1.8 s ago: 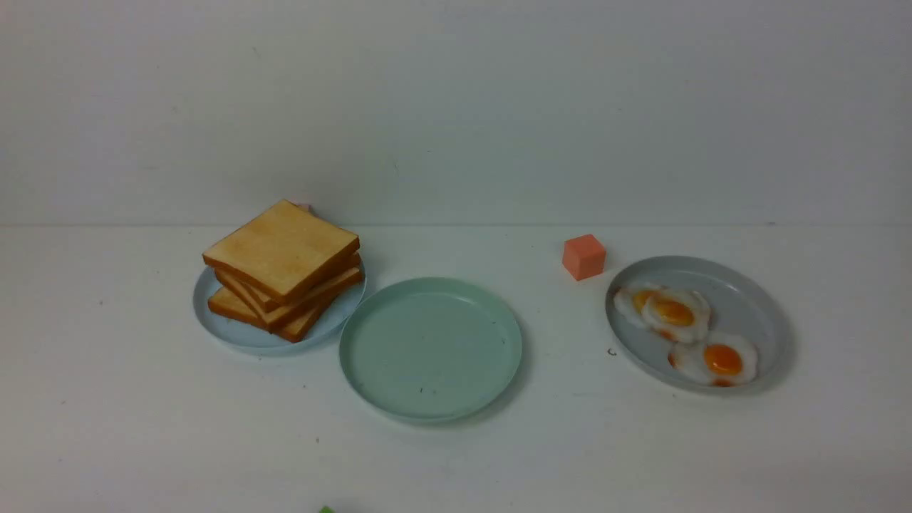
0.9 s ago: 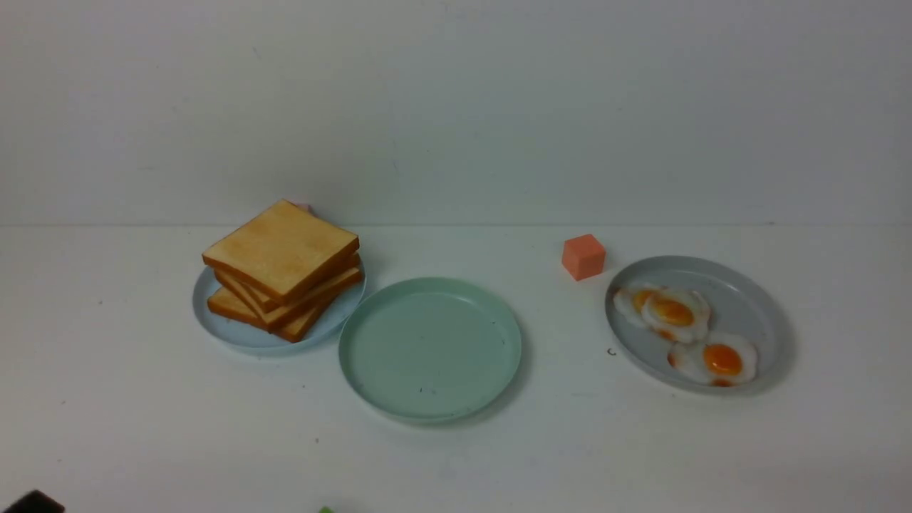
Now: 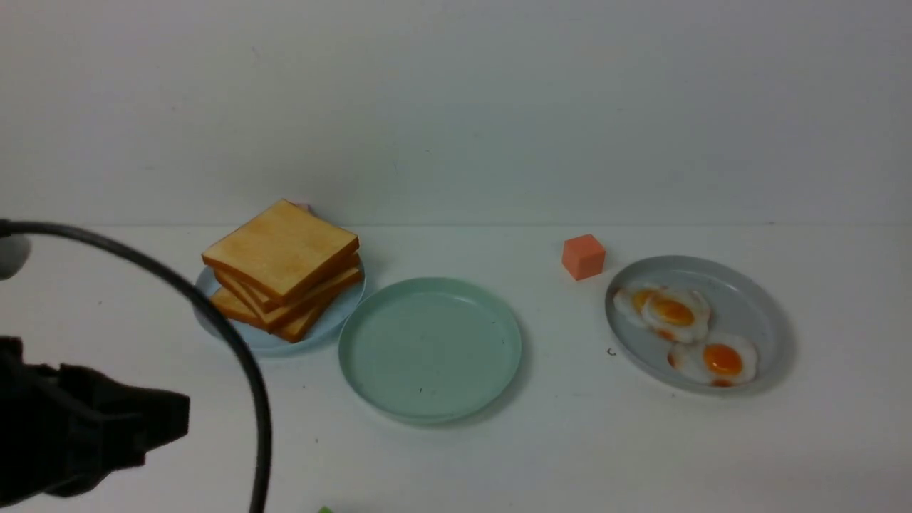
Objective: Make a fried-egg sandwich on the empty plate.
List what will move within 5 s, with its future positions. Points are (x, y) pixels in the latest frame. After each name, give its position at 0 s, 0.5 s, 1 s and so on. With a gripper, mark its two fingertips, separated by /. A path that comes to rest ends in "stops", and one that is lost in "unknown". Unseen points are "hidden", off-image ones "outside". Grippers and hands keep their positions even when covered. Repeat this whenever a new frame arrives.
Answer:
toast slice: (281, 251) (281, 251) (281, 251) (281, 251) (281, 251) (282, 249) (307, 207) (390, 232) (431, 318) (437, 349) (432, 352)
robot's left gripper: (167, 414)/(181, 415) (205, 418)/(211, 418) (259, 332)/(259, 332) (295, 272)/(301, 275) (286, 252)/(323, 285) (289, 271)/(315, 294) (283, 251)/(285, 252) (398, 262)/(400, 264) (448, 363)/(449, 365) (437, 362)/(439, 366) (421, 347)/(442, 385)
robot's right gripper: outside outside outside (907, 466)/(909, 463) (909, 455)/(911, 452) (894, 457)/(896, 453) (885, 464)/(889, 459) (895, 462)/(900, 455) outside outside outside

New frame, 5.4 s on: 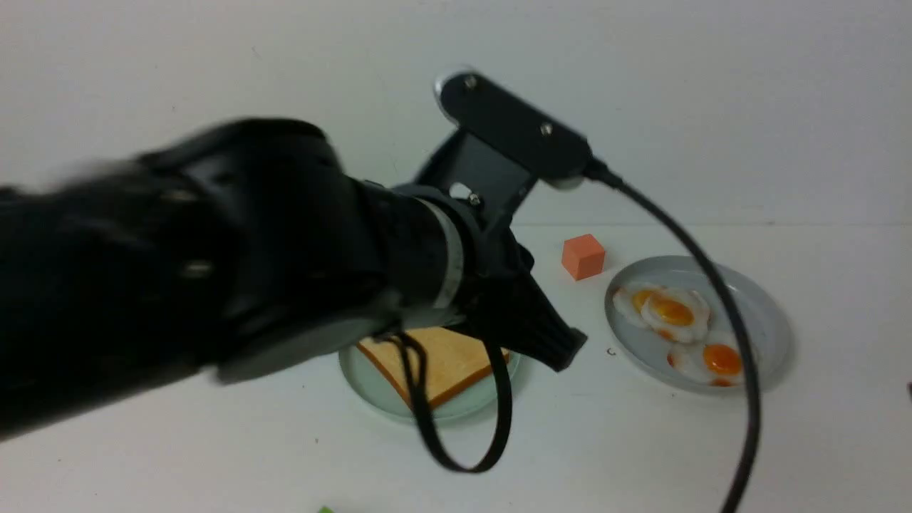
fried egg: (675, 312) (675, 312) (675, 312) (679, 314) (690, 307) (708, 292) (662, 250) (538, 273) (473, 308) (462, 314) (445, 337)
robot's left gripper: (502, 270)/(507, 274) (236, 421)/(236, 422) (153, 368)/(153, 368) (197, 358)/(197, 358) (196, 356)/(197, 356) (198, 357)/(198, 357) (171, 385)/(171, 385) (58, 271)/(58, 271) (65, 266)/(65, 266) (68, 270)/(68, 270) (77, 283)/(77, 283)
robot's right gripper: outside (745, 330)/(757, 321) (659, 326)/(697, 296) (648, 343)/(685, 310) (673, 334)/(702, 307) (709, 287)/(714, 282) (722, 230)/(729, 225) (500, 277)/(507, 271) (472, 300)/(478, 294) (464, 306)/(470, 300) (422, 322)/(447, 302)

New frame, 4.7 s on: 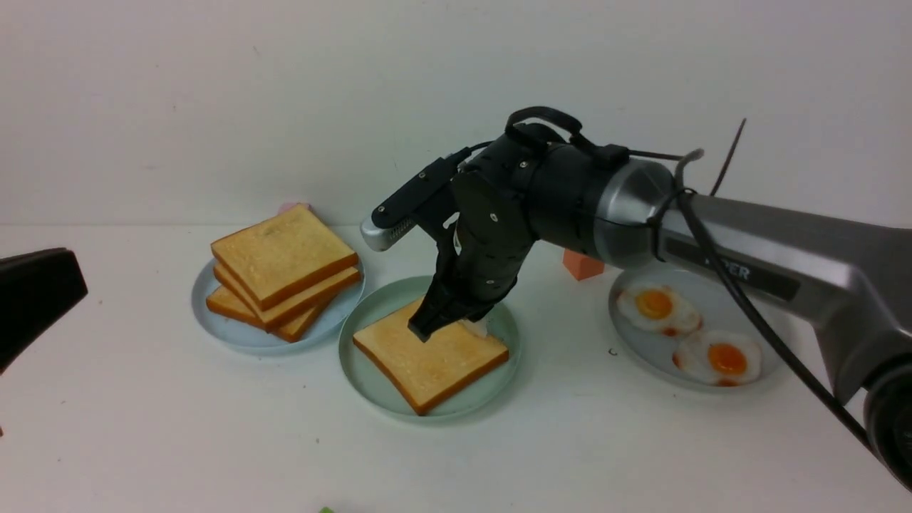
fried egg: (459, 316) (436, 351) (436, 351) (436, 351) (436, 351) (436, 351) (436, 351) (436, 351) (436, 351) (436, 351) hidden
toast slice: (284, 256) (284, 256) (284, 256) (284, 256) (284, 256) (284, 256) (285, 256) (284, 256) (281, 252) (326, 211) (450, 331)
robot's left gripper: (70, 272)/(70, 272) (80, 287)/(80, 287) (127, 336)/(127, 336) (417, 372)/(417, 372) (367, 320)/(368, 320) (273, 271)/(279, 275) (270, 265)/(298, 292) (278, 278)/(293, 293) (284, 284)/(286, 285) (325, 241)/(327, 243) (446, 351)/(448, 354)
robot's right gripper: (458, 309)/(466, 302) (404, 325)/(443, 295) (491, 282)/(512, 267) (729, 295)/(731, 294) outside outside outside outside outside outside outside

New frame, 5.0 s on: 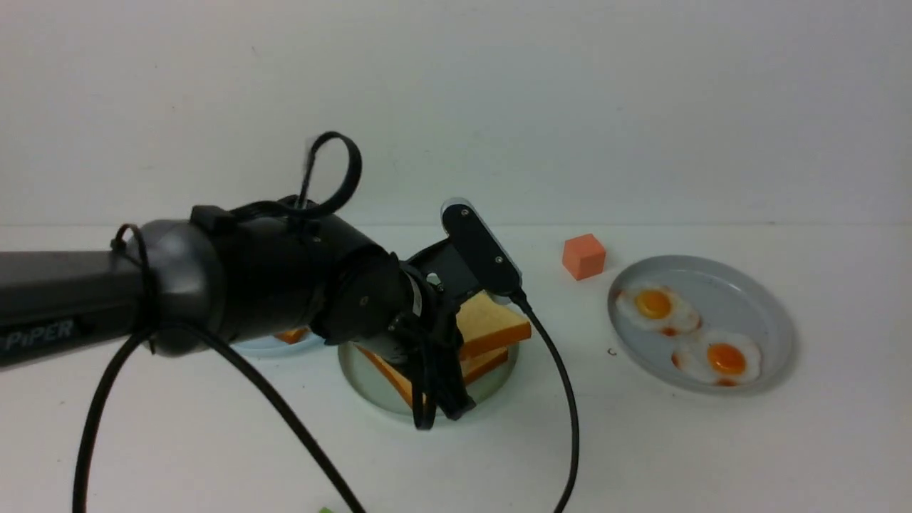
toast slice: (450, 331) (429, 341) stops
robot's left gripper: (446, 351)/(448, 354) (428, 356)/(429, 359) (419, 362)/(442, 394) (434, 307)/(457, 326) (172, 258)/(172, 258) (74, 496)/(74, 496) outside outside outside outside (13, 484)/(13, 484)

